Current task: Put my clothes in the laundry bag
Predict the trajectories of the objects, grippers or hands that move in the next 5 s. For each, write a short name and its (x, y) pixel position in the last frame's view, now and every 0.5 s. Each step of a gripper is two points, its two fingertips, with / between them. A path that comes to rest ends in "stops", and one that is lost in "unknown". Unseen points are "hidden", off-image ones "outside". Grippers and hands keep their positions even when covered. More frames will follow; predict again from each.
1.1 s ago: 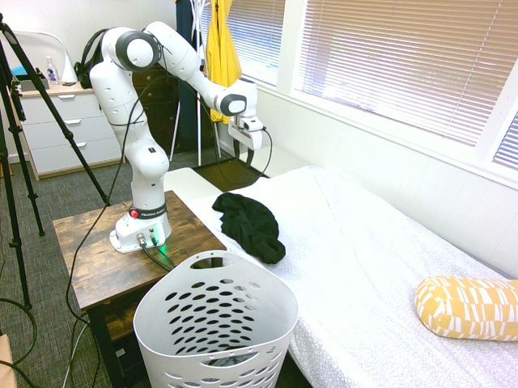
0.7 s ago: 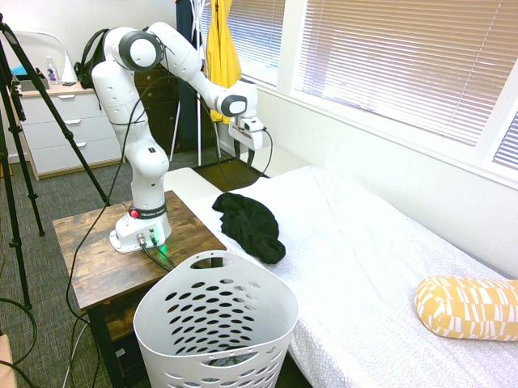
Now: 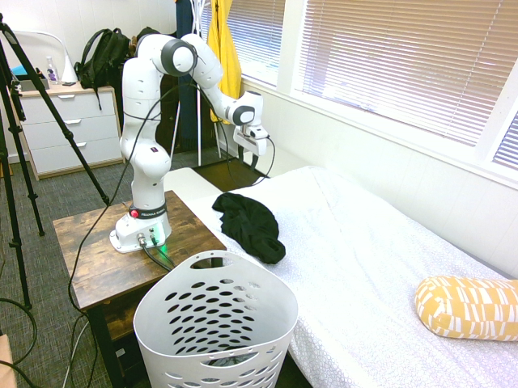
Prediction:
black t-shirt: (250, 226) (250, 226) (250, 226) (250, 226) (250, 226) (250, 226) (250, 226) (250, 225) (252, 221) (264, 209) (276, 178)
gripper: (253, 169)/(244, 162) (254, 182)/(244, 176) (253, 194)/(244, 188) (253, 202)/(244, 197) (251, 206)/(243, 202) (250, 206)/(244, 203) (248, 205)/(246, 204) (248, 202)/(248, 202) (257, 175)/(257, 175) (272, 150)/(272, 150) (287, 110)/(287, 110)

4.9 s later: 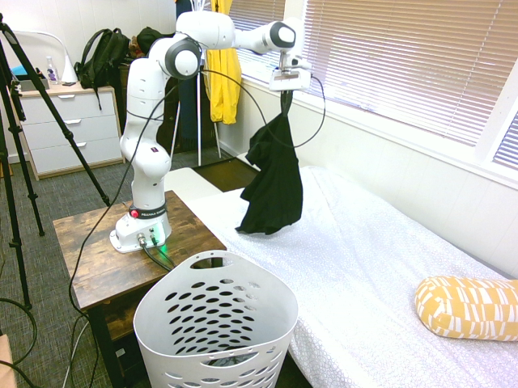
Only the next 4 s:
black t-shirt: (274, 179) (283, 168) (249, 153) (244, 171) (206, 241) (215, 295) (205, 353) (213, 369) (213, 369)
gripper: (286, 115)/(286, 115) (292, 76)/(292, 76) (269, 44)/(269, 44) (241, 41)/(241, 41) (226, 132)/(226, 132) (214, 208)/(214, 208) (213, 261)/(213, 259) (258, 245)/(255, 241) (285, 200)/(279, 193)

